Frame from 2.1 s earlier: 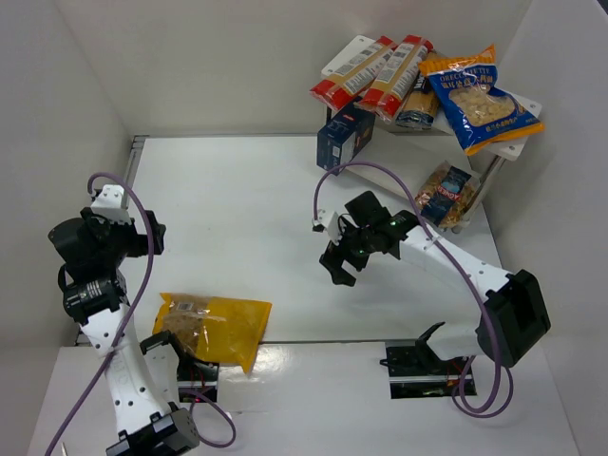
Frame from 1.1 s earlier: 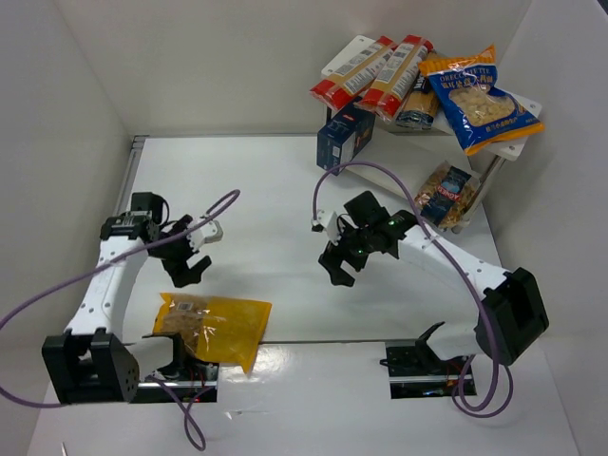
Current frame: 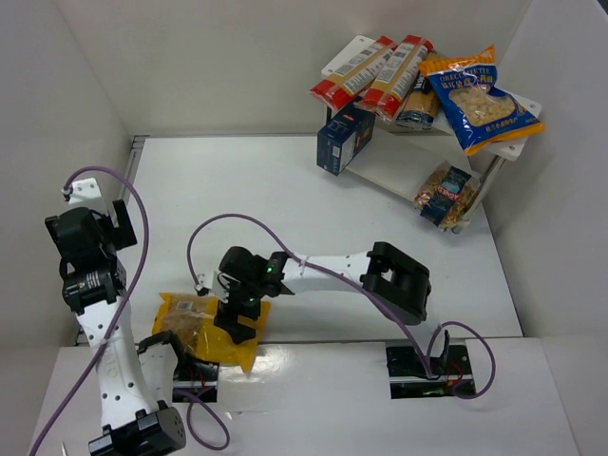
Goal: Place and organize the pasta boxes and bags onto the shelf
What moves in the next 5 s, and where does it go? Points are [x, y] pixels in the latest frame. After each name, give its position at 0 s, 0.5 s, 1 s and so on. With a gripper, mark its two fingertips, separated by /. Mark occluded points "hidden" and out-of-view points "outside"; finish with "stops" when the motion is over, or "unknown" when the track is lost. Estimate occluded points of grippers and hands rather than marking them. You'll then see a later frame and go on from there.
yellow pasta bag: [210, 330] [205, 320] [229, 282] [260, 237] [258, 246] [258, 246] [260, 245] [263, 237] [244, 230] [238, 231] [237, 230]
robot's left gripper: [76, 237]/[117, 225] [84, 235]/[125, 225] [145, 223]/[176, 235] [202, 229]/[218, 253] [209, 218]/[224, 245] [220, 231]/[226, 261] [225, 231]/[227, 260] [245, 230]/[245, 230] [218, 214]/[218, 214] [222, 225]/[222, 225] [224, 224]/[224, 224]
robot's right gripper: [235, 342]/[237, 313] [224, 322]/[224, 321] [259, 251]/[260, 249] [269, 238]/[270, 236] [271, 239]/[277, 226] [287, 226]/[293, 213] [288, 229]/[295, 215] [290, 230]/[297, 215] [297, 223]/[304, 203] [268, 255]/[271, 219] [275, 249]/[278, 212]

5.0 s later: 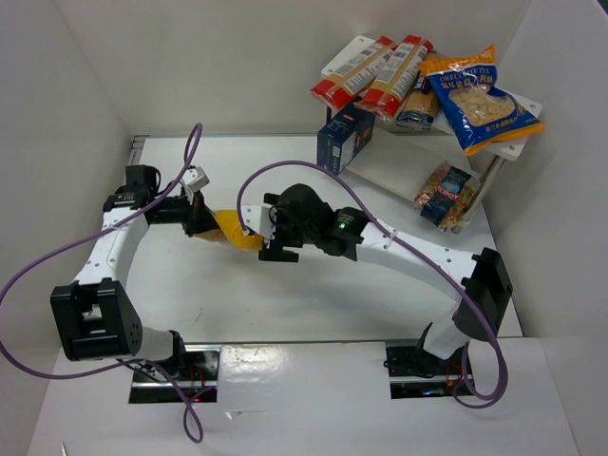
yellow pasta bag: [237, 230] [237, 231] [237, 231] [239, 234] [254, 240] [288, 218] [308, 204] [351, 200] [390, 192] [403, 187] [401, 185]
robot's left gripper: [224, 224]/[224, 224] [226, 224]/[226, 224] [226, 224]/[226, 224] [221, 224]/[221, 224] [205, 201]/[220, 220] [140, 204]/[174, 210] [131, 212]/[167, 214] stops
robot's right gripper: [275, 249]/[278, 212] [261, 255]/[263, 218] [256, 259]/[258, 223] [249, 234]/[251, 224] [264, 242]/[265, 235] [286, 221]/[287, 215] [305, 202]/[307, 197] [360, 196]/[362, 190] [398, 191]/[401, 185] [403, 182]/[406, 176] [407, 181]/[410, 176]

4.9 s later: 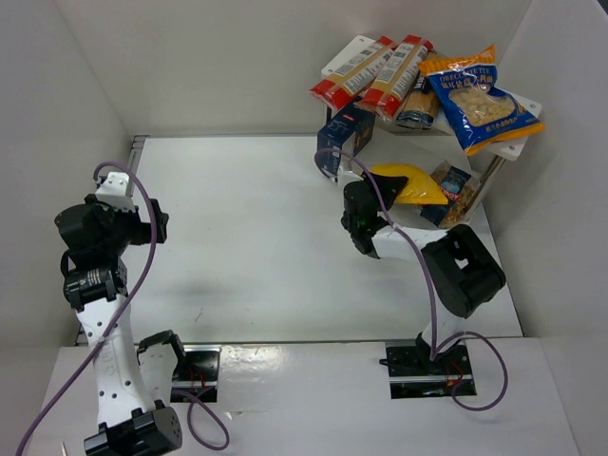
yellow pasta bag: [401, 185] [403, 185] [399, 181] [396, 177] [395, 173] stops
robot's right gripper: [404, 182]/[407, 176] [408, 183]/[410, 178] [398, 182]/[401, 178] [392, 182]/[396, 178] [391, 180]/[396, 173] [385, 188]/[396, 174] [354, 213]/[368, 196] [342, 236]/[364, 211] [363, 245]/[387, 227] [371, 238]/[398, 224] [374, 235]/[402, 222]

